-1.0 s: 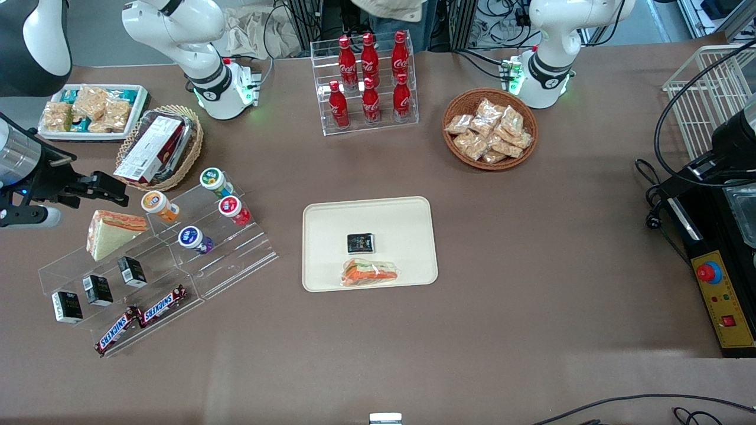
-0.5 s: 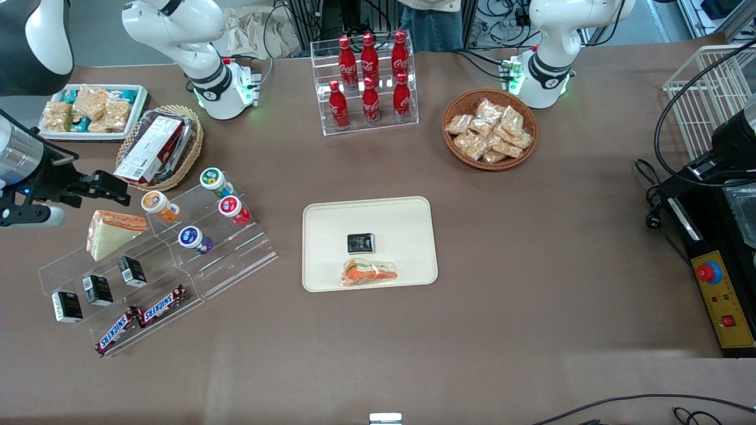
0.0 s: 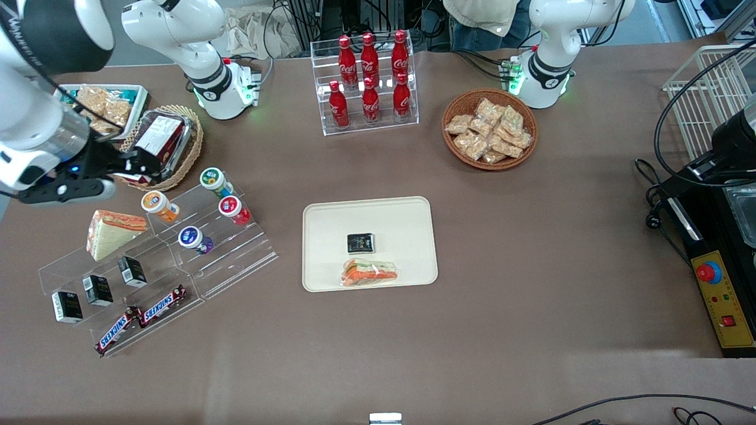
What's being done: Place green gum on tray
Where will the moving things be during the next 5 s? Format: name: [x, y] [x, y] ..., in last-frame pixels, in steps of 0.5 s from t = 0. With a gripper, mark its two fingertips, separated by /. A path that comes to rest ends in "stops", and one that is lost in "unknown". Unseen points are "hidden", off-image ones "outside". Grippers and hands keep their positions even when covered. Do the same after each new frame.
green gum bottle: [216, 182] [216, 182] [216, 182] [216, 182] [216, 182] [216, 182] [221, 183] [221, 181] [223, 173] [241, 168] [283, 173]
black robot gripper: [161, 176]/[157, 161] [191, 160]/[187, 145] [213, 159]/[211, 146] [221, 165]/[221, 150] [227, 171]/[230, 155] [233, 177]/[237, 160] [232, 181]/[235, 162] [229, 180]/[232, 161] [229, 173]/[232, 153] [243, 169]/[248, 150] [285, 176]/[292, 156]

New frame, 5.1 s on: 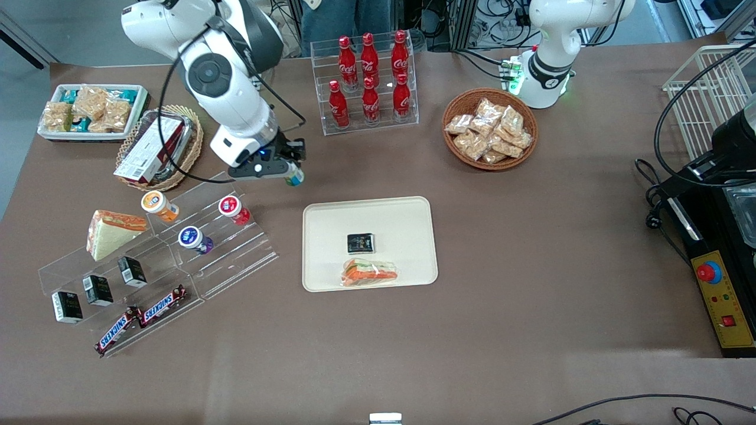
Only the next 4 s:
green gum bottle: [292, 175] [300, 191] [308, 208] [315, 220] stops
black robot gripper: [294, 177]/[301, 157] [302, 195]/[310, 177] [311, 214]/[319, 196] [318, 228]/[326, 211] [321, 231]/[330, 214] [322, 232]/[331, 215] [312, 227]/[320, 211] [268, 210]/[270, 195] [168, 204]/[165, 189]

